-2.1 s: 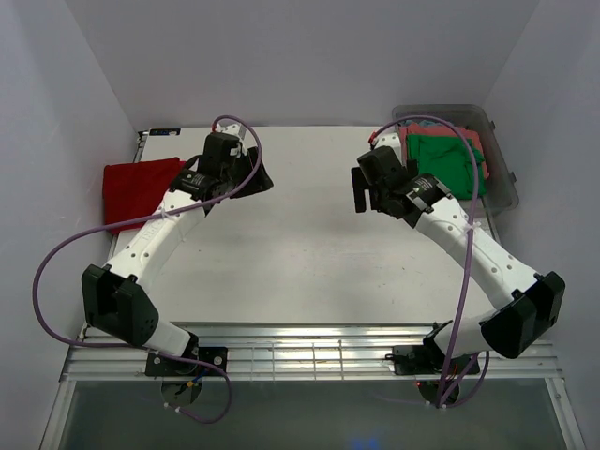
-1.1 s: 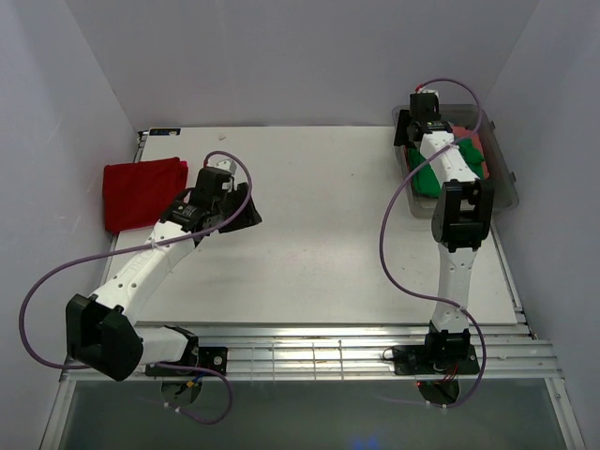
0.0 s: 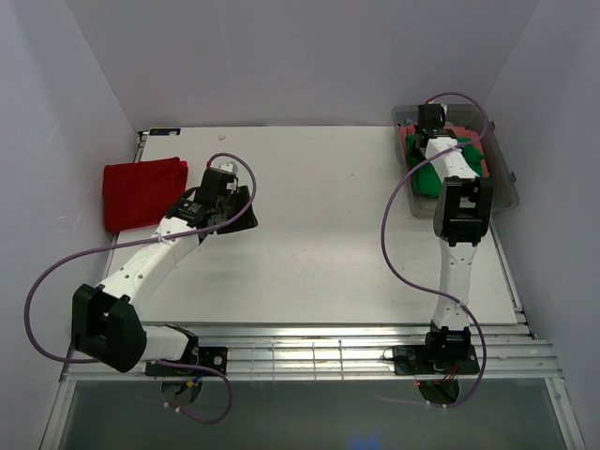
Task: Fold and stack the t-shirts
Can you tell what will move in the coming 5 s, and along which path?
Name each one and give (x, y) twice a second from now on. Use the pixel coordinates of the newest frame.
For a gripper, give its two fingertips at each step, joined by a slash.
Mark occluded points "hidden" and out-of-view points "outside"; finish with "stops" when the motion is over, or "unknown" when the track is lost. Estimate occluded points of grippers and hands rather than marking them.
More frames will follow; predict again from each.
green t-shirt: (445, 166) (437, 145) (288, 154) (294, 273) (294, 276) (294, 276) (296, 273) (304, 260) (316, 253) stops
robot's left gripper: (238, 226)/(257, 222) (239, 225)/(257, 222) (225, 224)/(243, 218) (220, 225)/(237, 218) (224, 257)/(232, 254) (224, 281)/(232, 278) (224, 284)/(232, 282) (214, 248)/(221, 246) (233, 203)/(241, 202) (237, 238)/(244, 237) (237, 244)/(244, 243)
robot's right gripper: (424, 157)/(424, 157) (399, 117)/(399, 117) (344, 71)/(344, 71) (381, 238)/(394, 239) (362, 235)/(378, 234) (342, 279)/(359, 276) (348, 289)/(348, 289) (394, 195)/(394, 195) (397, 224)/(422, 225) (363, 281)/(380, 280) (364, 289)/(374, 289)

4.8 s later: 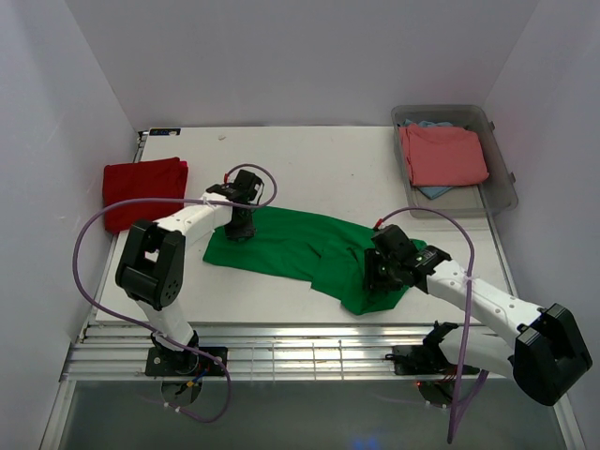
green t-shirt: (317, 252) (317, 252) (314, 212) (318, 246) stops
robot's left gripper: (238, 239)/(245, 238) (233, 248)/(240, 247) (227, 186)/(236, 183) (230, 211)/(237, 209) (243, 208)/(251, 207) (255, 215)/(262, 214) (258, 215)/(258, 215) (253, 221)/(254, 221) (248, 225)/(253, 224) (249, 228)/(254, 228) (251, 231)/(255, 230)
robot's right gripper: (364, 286)/(376, 286) (367, 287)/(367, 287) (373, 121)/(373, 121) (398, 212)/(398, 212) (397, 226)/(397, 226) (394, 227)/(394, 227) (393, 230)/(393, 230) (391, 231)/(391, 231) (391, 233)/(391, 233) stops

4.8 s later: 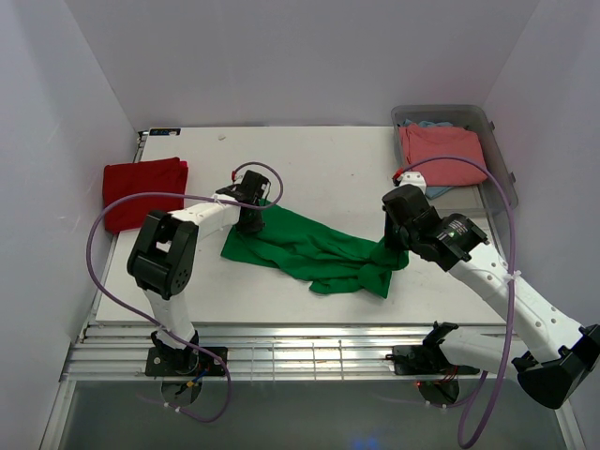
green t-shirt: (317, 250) (317, 250) (317, 247) (323, 225) (317, 224) (319, 254) (333, 212) (341, 118) (317, 171) (305, 216) (304, 238)
robot's left gripper: (250, 231)/(255, 230) (254, 230)/(254, 230) (256, 192)/(256, 192) (226, 161)/(226, 161) (162, 144)/(162, 144) (191, 161)/(191, 161) (264, 169)/(264, 169) (208, 43)/(208, 43) (226, 191)/(226, 191) (208, 239)/(208, 239) (193, 251)/(206, 245)
robot's right gripper: (389, 235)/(389, 235) (389, 236)/(389, 236) (392, 214)/(392, 214) (419, 174)/(419, 174) (456, 182)/(456, 182) (472, 179)/(472, 179) (374, 169)/(374, 169) (447, 33)/(447, 33) (390, 187)/(390, 187) (387, 249)/(387, 249) (383, 291)/(413, 289)

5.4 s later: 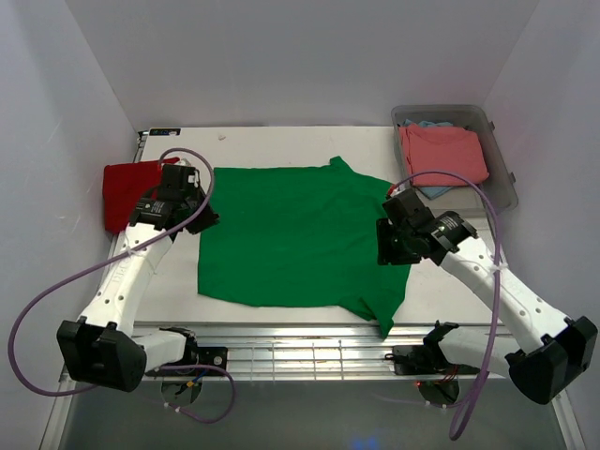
green t-shirt: (304, 238) (304, 238) (304, 238) (305, 239) (307, 240) (307, 240) (307, 240) (307, 240) (303, 250) (297, 265) (293, 276)
robot's left gripper: (218, 221)/(218, 221) (266, 229)/(289, 223) (268, 232)/(290, 226) (265, 229)/(287, 223) (263, 228)/(286, 223) (256, 210)/(264, 208) (253, 214)/(254, 214) (250, 226)/(250, 226) (244, 237)/(244, 237) (233, 256)/(233, 256) (241, 215)/(241, 215)
robot's right gripper: (380, 260)/(394, 259) (361, 290)/(361, 290) (366, 314)/(366, 314) (359, 313)/(359, 313) (317, 334)/(317, 334) (375, 221)/(378, 221) (363, 211)/(363, 211) (360, 227)/(360, 227) (356, 244)/(356, 244) (352, 267)/(353, 267) (360, 180)/(367, 180)

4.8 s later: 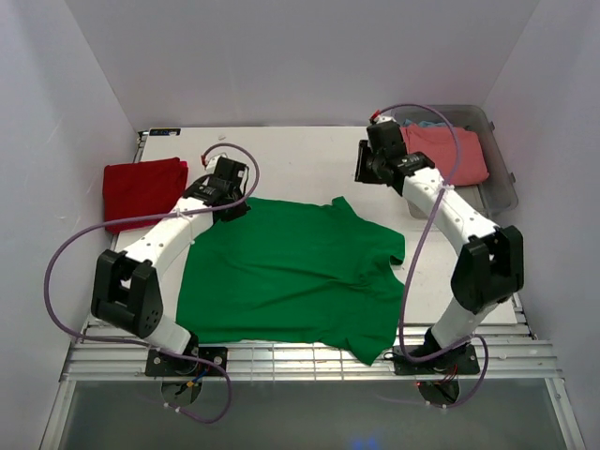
green t-shirt: (293, 276) (293, 276) (293, 274) (293, 272) (293, 267) (297, 254) (298, 250) stops
robot's left gripper: (239, 212)/(239, 212) (237, 218)/(237, 218) (225, 214)/(225, 214) (222, 211)/(222, 211) (218, 210)/(218, 210) (215, 210)/(215, 210) (214, 210)/(214, 210) (213, 214)/(213, 214) (211, 206)/(211, 206) stops
robot's right gripper: (356, 177)/(364, 177) (360, 191)/(366, 191) (347, 201)/(354, 201) (340, 203)/(348, 203) (340, 194)/(340, 194) (346, 142)/(346, 142) (341, 170)/(357, 166) (340, 158)/(356, 156) (345, 157)/(361, 156) (346, 170)/(355, 171) (346, 175)/(346, 175)

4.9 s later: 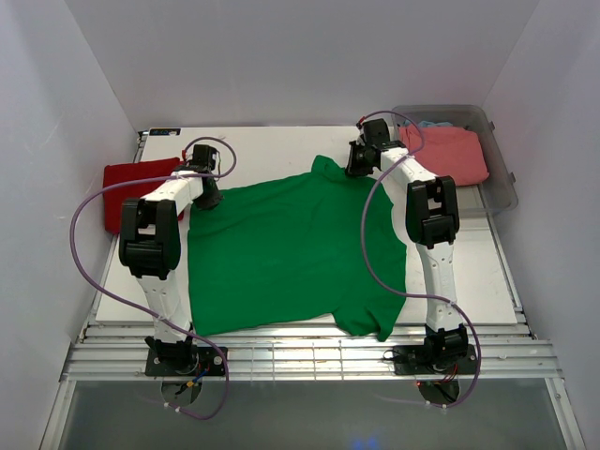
robot's left gripper: (210, 208)/(210, 208) (201, 186)/(201, 186) (196, 195)/(196, 195) (188, 200)/(198, 197) (188, 196)/(199, 192) (186, 195)/(194, 191) (192, 189)/(192, 189) (196, 172)/(196, 172) (194, 175)/(194, 175) (191, 180)/(191, 180) (188, 207)/(188, 207)
robot's right gripper: (346, 175)/(346, 175) (352, 155)/(352, 155) (356, 146)/(356, 146) (356, 151)/(356, 151) (355, 153)/(355, 153) (356, 159)/(356, 159) (356, 159)/(356, 159) (362, 138)/(362, 138) (372, 146)/(372, 146) (369, 174)/(369, 174) (375, 199)/(375, 199)

